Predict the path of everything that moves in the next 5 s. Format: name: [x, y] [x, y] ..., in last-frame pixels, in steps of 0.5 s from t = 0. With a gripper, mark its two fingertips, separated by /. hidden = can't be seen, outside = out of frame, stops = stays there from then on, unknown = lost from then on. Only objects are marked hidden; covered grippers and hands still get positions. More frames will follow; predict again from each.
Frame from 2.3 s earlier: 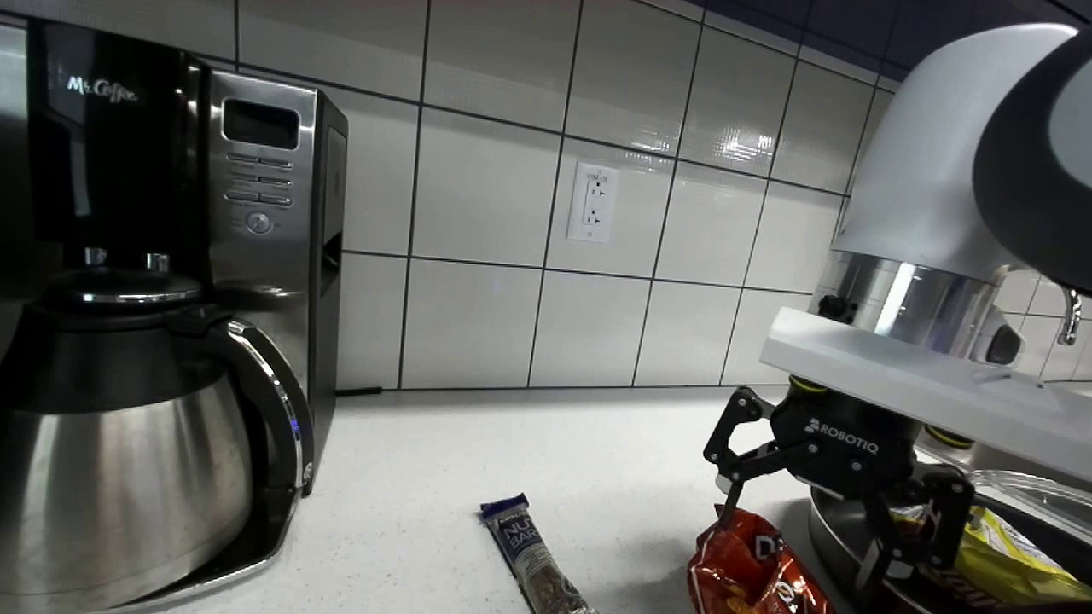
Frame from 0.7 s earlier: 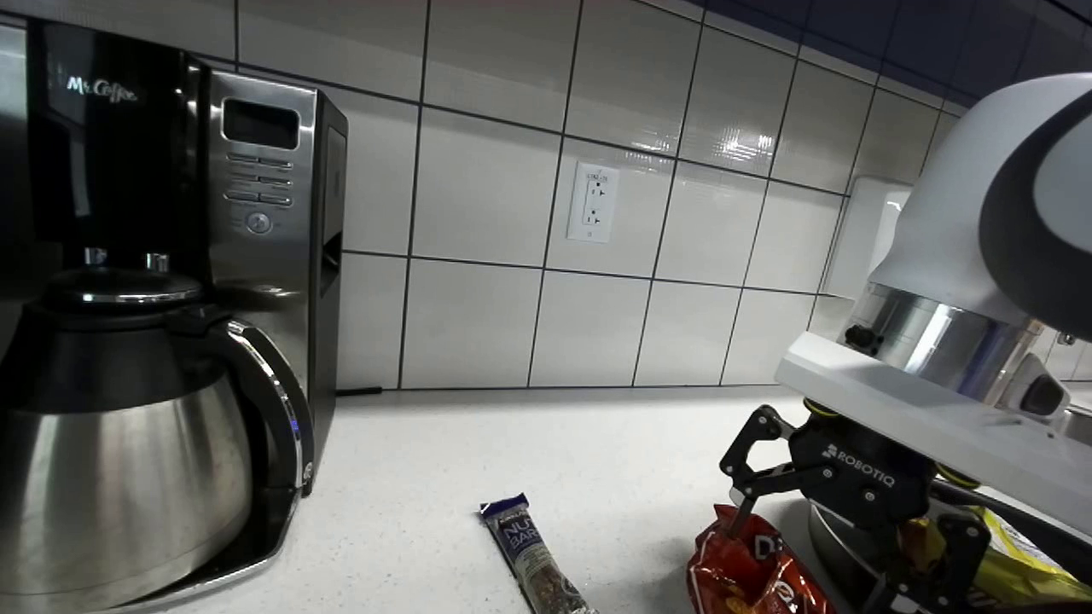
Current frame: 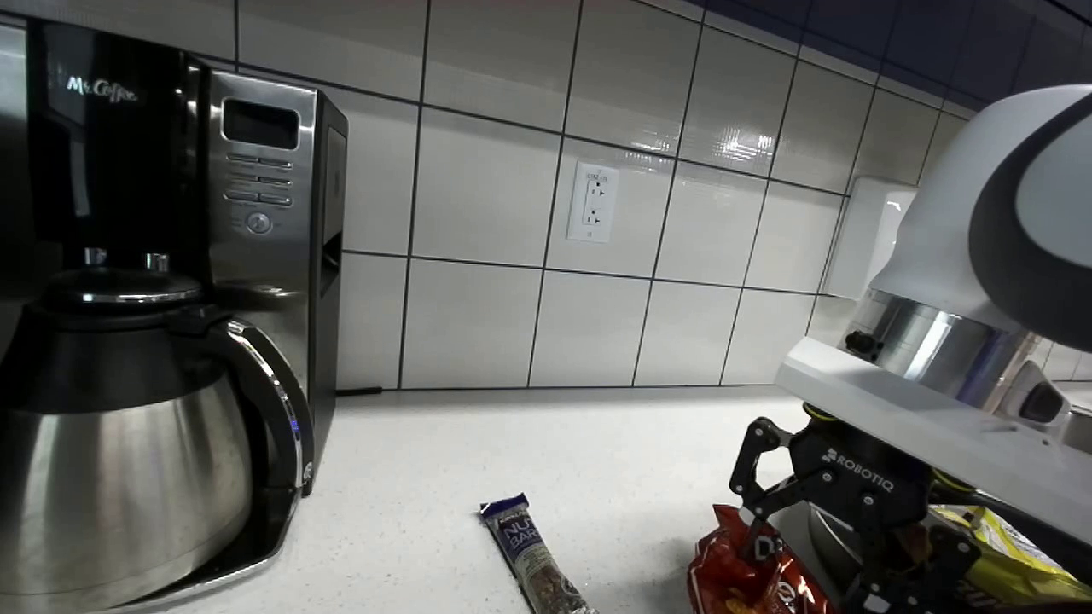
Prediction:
red Doritos chip bag: [756, 582] [759, 583] [763, 584] [761, 572] [747, 531] [743, 487] [762, 456] [816, 474] [856, 486] [874, 486] [894, 506]
gripper: outside/[744, 553] [792, 599]/[771, 584] [782, 592]/[781, 591] [778, 575]/[777, 574] [764, 524]/[763, 523] [749, 469]/[748, 468] [775, 441]/[774, 441] [838, 462]/[836, 461] [877, 472]/[876, 472] [893, 469]/[892, 468] [907, 491]/[906, 490]

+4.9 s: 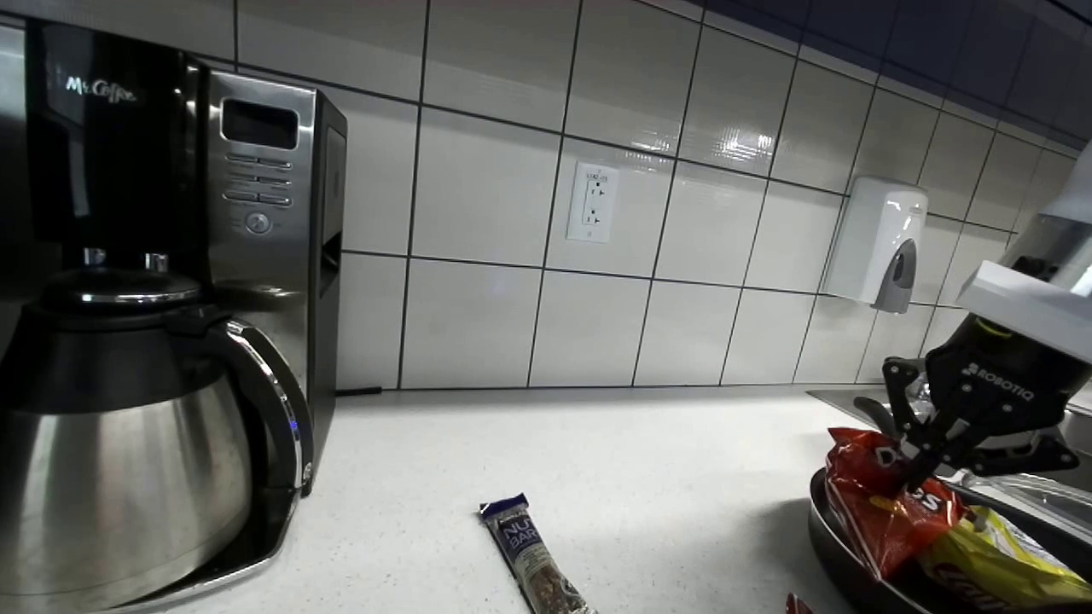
red Doritos chip bag: [887, 501] [912, 520] [937, 539] [961, 556] [968, 561] [975, 566] [970, 570] stops
yellow chip bag: [993, 559] [1005, 565] [1017, 571] [1029, 576] stops
gripper: [902, 484]/[901, 483] [927, 507]/[926, 506] [964, 539]/[963, 538] [978, 552]/[977, 551] [992, 558]/[963, 541] [1026, 562]/[933, 507] [1029, 545]/[919, 483] [996, 515]/[892, 460] [993, 491]/[880, 440] [1065, 513]/[920, 464] outside/[967, 514]

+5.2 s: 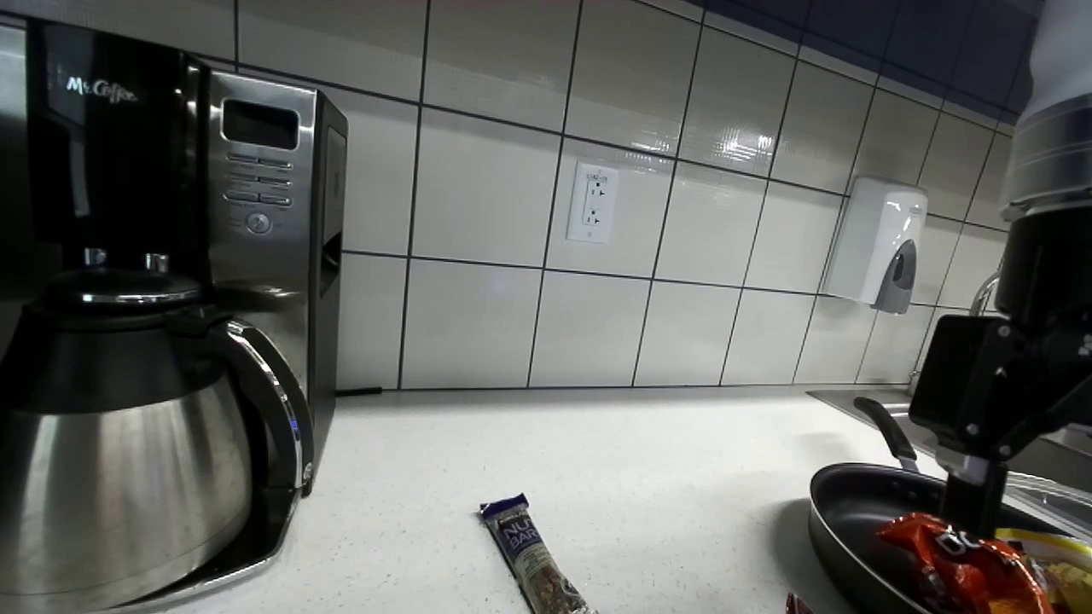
gripper: outside/[971, 532] [1048, 585]/[938, 603] outside outside outside outside outside outside outside outside outside

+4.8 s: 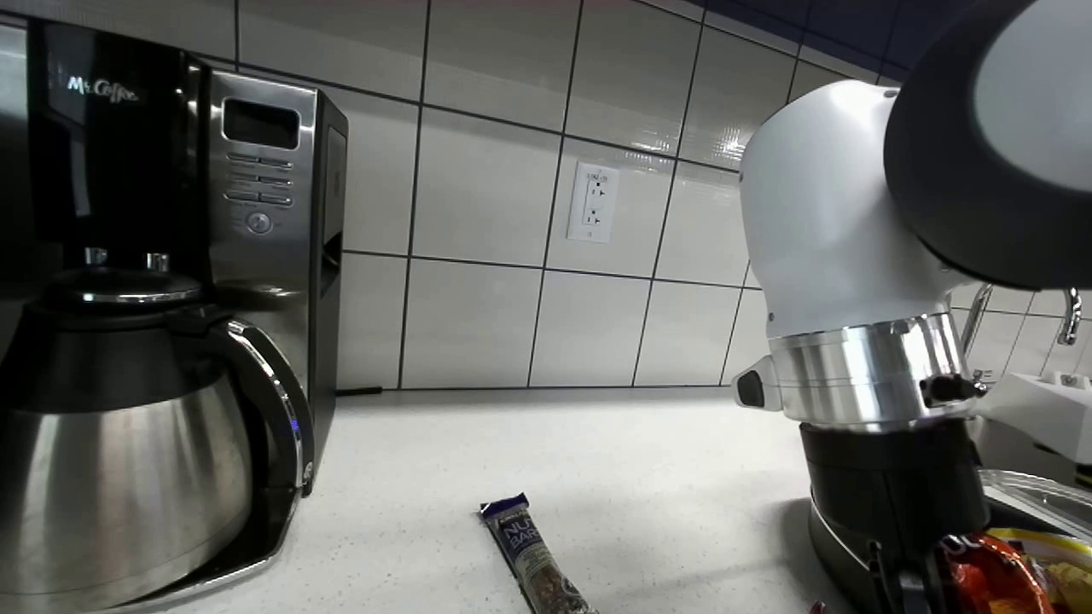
red Doritos chip bag: [964, 571] [964, 571] [964, 571] [964, 571] [964, 571] [964, 571] [964, 571] [964, 571] [964, 571] [961, 577] [944, 581]
red and white striped snack bag: [840, 612] [825, 605] [812, 566] [853, 521] [895, 475] [940, 454] [983, 451] [1013, 456] [1013, 484] [1002, 520] [977, 536]
gripper: outside outside [856, 574]/[856, 575] [883, 497]/[883, 497] [927, 451]/[927, 452] [965, 427]/[965, 428] [1017, 430]/[1017, 430] [1053, 438]/[1053, 438] [1052, 467]/[1051, 467] [1031, 508]/[1031, 508] [997, 526]/[996, 526]

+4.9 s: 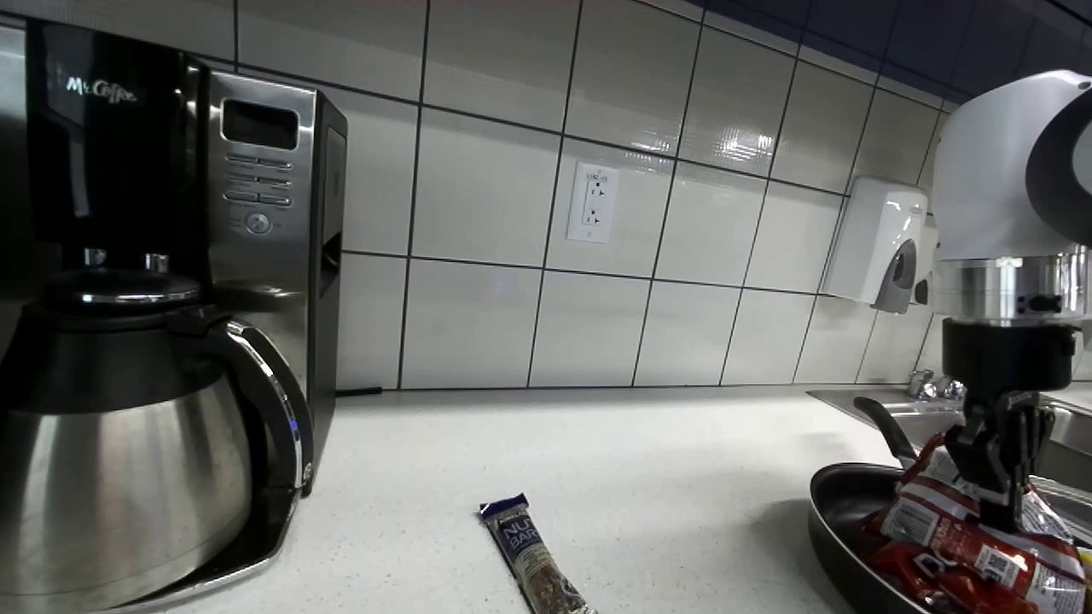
red and white striped snack bag: [979, 536] [963, 540] [950, 541] stops
gripper: [998, 525]/[998, 526] [987, 529]/[987, 530] [965, 535]/[964, 535] [967, 538]/[954, 539] [988, 516]/[935, 520] [1019, 486]/[947, 489] [1089, 467]/[1007, 468] outside/[1063, 461] outside/[1069, 463] outside/[1069, 465] outside/[1076, 452]

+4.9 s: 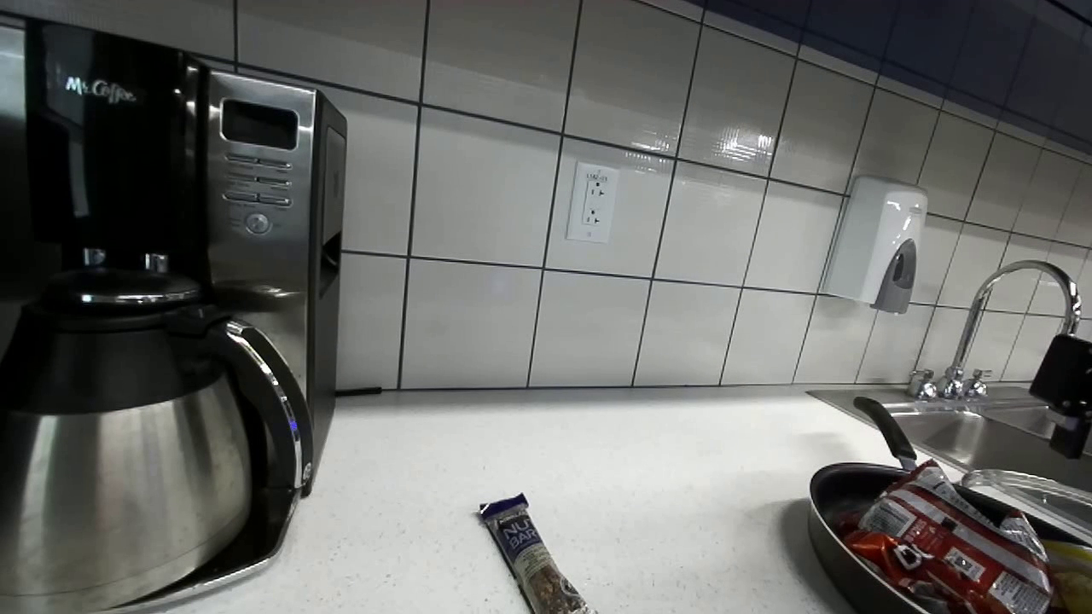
gripper: outside/[1070, 456] outside outside outside outside outside/[1090, 469] outside/[1075, 481] outside/[1081, 495] outside/[1088, 501] outside outside

